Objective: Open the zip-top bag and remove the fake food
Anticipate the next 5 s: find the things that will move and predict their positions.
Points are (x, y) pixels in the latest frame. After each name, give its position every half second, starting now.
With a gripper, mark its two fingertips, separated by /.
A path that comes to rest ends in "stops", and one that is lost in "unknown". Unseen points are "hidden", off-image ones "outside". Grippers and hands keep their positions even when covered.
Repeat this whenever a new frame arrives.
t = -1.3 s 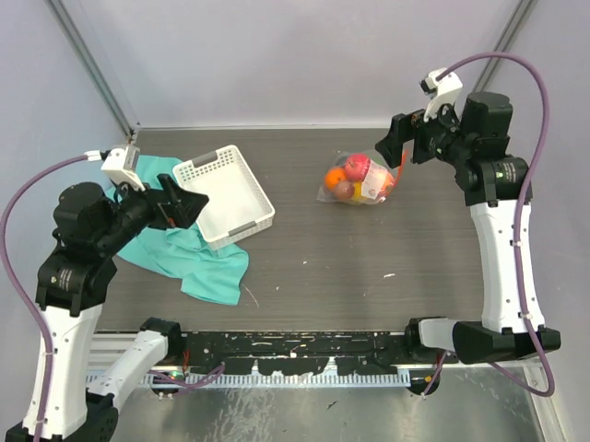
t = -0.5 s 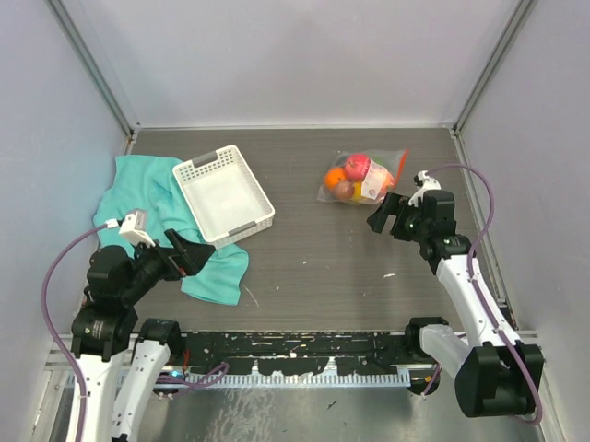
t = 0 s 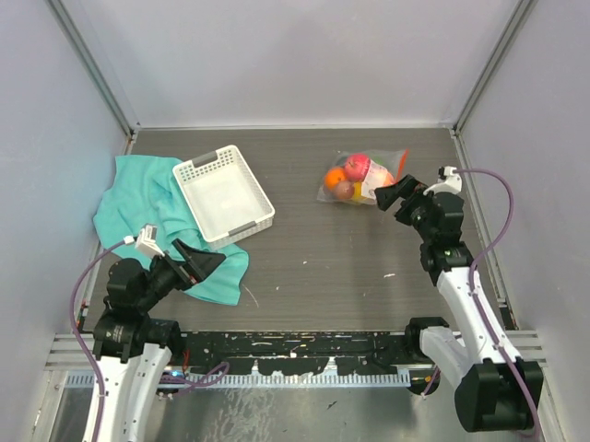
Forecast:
clear zip-top bag of fake fruit: (360, 177) (360, 180) (360, 184) (360, 188) (354, 197) (340, 205) (330, 210) (326, 211) (325, 211) (312, 225) (295, 243)
robot's left gripper: (207, 263)/(223, 253) (212, 263)/(225, 253) (214, 265)/(227, 255) (218, 253)/(228, 250) (227, 246)/(234, 246) (282, 267)/(298, 287) (293, 239)/(316, 271) (302, 218)/(327, 245) (310, 227)/(318, 235) (299, 227)/(300, 228) (270, 236)/(271, 236)
robot's right gripper: (378, 189)/(402, 201) (387, 177)/(396, 190) (388, 184)/(388, 185) (380, 187)/(380, 187) (361, 193)/(361, 193) (342, 199)/(342, 199) (328, 208)/(328, 208) (322, 211)/(322, 211) (322, 211)/(322, 211) (319, 214)/(322, 215) (320, 217)/(333, 211)

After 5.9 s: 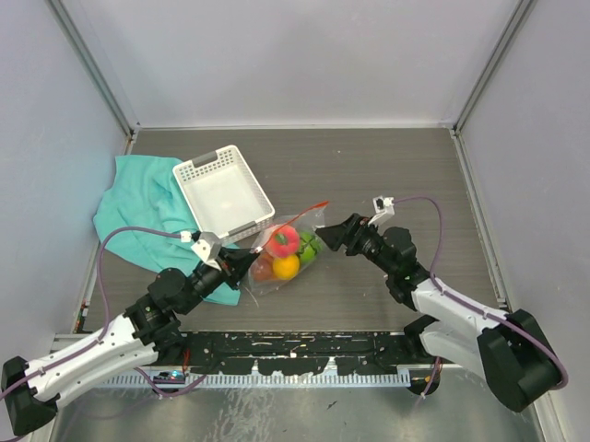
clear zip-top bag of fake fruit: (286, 251) (286, 252) (287, 249) (290, 245) (294, 244) (302, 238) (312, 236) (315, 238) stops
robot's left gripper: (259, 250)/(259, 251) (258, 251)/(259, 252) (236, 230)/(260, 239) (266, 152)/(288, 143) (280, 142)/(301, 127) (245, 221)/(272, 233) (253, 245)/(276, 261) (263, 221)/(277, 223) (268, 214)/(280, 214) (286, 208)/(291, 208) (292, 207)/(293, 208)
robot's right gripper: (317, 230)/(332, 231) (312, 231)/(320, 232) (320, 227)/(320, 227) (324, 226)/(324, 226) (326, 225)/(326, 225) (331, 225)/(331, 225) (341, 226)/(341, 226) (345, 228)/(345, 228) (345, 232)/(345, 232) stops

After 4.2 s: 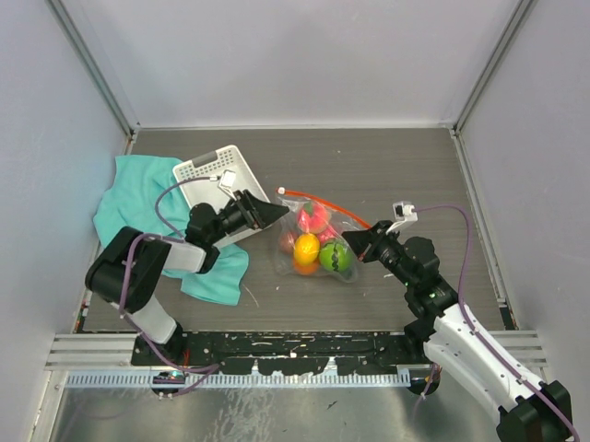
clear zip-top bag of fake fruit: (316, 239) (315, 240) (313, 242) (312, 244) (311, 247) (310, 250) (310, 252) (310, 253) stops
robot's left gripper: (278, 206)/(287, 207) (290, 204)/(293, 205) (290, 211)/(291, 211) (286, 218)/(286, 218) (283, 223)/(284, 224) (281, 226)/(281, 227) (282, 227)/(283, 228) (282, 229)/(282, 229) stops
robot's right gripper: (344, 233)/(344, 233) (344, 235)/(344, 235) (344, 237)/(345, 237) (339, 236)/(353, 231) (320, 233)/(336, 214) (301, 224)/(313, 196) (277, 230)/(280, 200) (271, 232)/(272, 217) (269, 226)/(269, 222) (273, 225)/(273, 221) (282, 230)/(282, 226)

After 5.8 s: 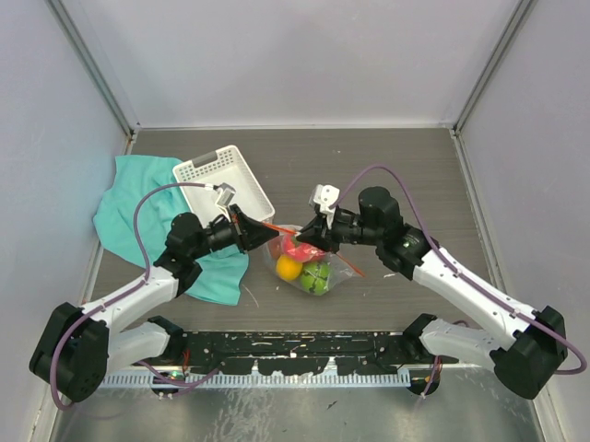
robot's right gripper: (298, 237)/(299, 233) (310, 243)/(311, 240) (321, 254)/(323, 251) (329, 259)/(332, 256) (337, 264)/(339, 261) (343, 270)/(345, 267) (353, 271)/(355, 268) (342, 271)/(360, 254) (311, 236)/(329, 219) (311, 233)/(322, 222) (309, 235)/(319, 224)

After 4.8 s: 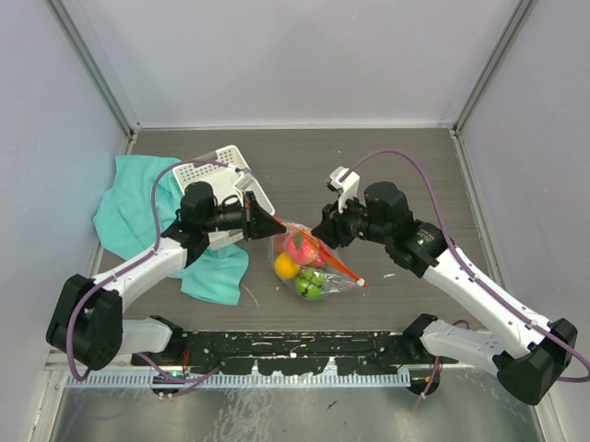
clear zip-top bag of fake fruit: (309, 262) (309, 262) (309, 262) (309, 262) (309, 262) (308, 262) (305, 263) (303, 264) (303, 265) (311, 256) (333, 235)
robot's left gripper: (285, 228)/(286, 229) (285, 229)/(286, 229) (285, 229)/(286, 229) (285, 229)/(286, 229) (285, 229)/(285, 229) (274, 223)/(284, 225) (254, 228)/(264, 221) (268, 251)/(286, 241) (269, 246)/(286, 240) (281, 233)/(282, 232) (329, 205)/(330, 205)
robot's right gripper: (312, 232)/(321, 223) (308, 236)/(317, 225) (309, 234)/(315, 227) (310, 239)/(316, 231) (313, 237)/(313, 236) (312, 237)/(312, 237) (306, 235)/(306, 235) (301, 236)/(301, 236) (301, 236)/(301, 236) (308, 230)/(308, 230) (354, 196)/(354, 196)

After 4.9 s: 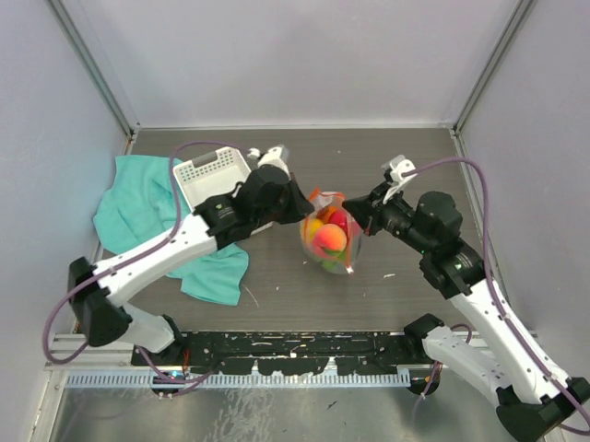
clear zip-top bag of fake fruit: (330, 232) (346, 246) (360, 259) stops
white plastic basket: (223, 196) (223, 196) (223, 196) (223, 196) (223, 196) (223, 196) (227, 185) (228, 164) (235, 156) (239, 152) (239, 152)
robot's left gripper: (312, 208)/(313, 208) (358, 212)/(359, 212) (327, 242)/(329, 242) (283, 238)/(300, 238) (210, 232)/(236, 223) (194, 239)/(207, 232) (211, 218)/(213, 216) (242, 184)/(243, 182) (252, 191)/(260, 162) (228, 205)/(249, 187) (262, 232)/(276, 231)
robot's right gripper: (345, 201)/(345, 201) (369, 205)/(369, 205) (353, 231)/(353, 231) (343, 235)/(343, 234) stops

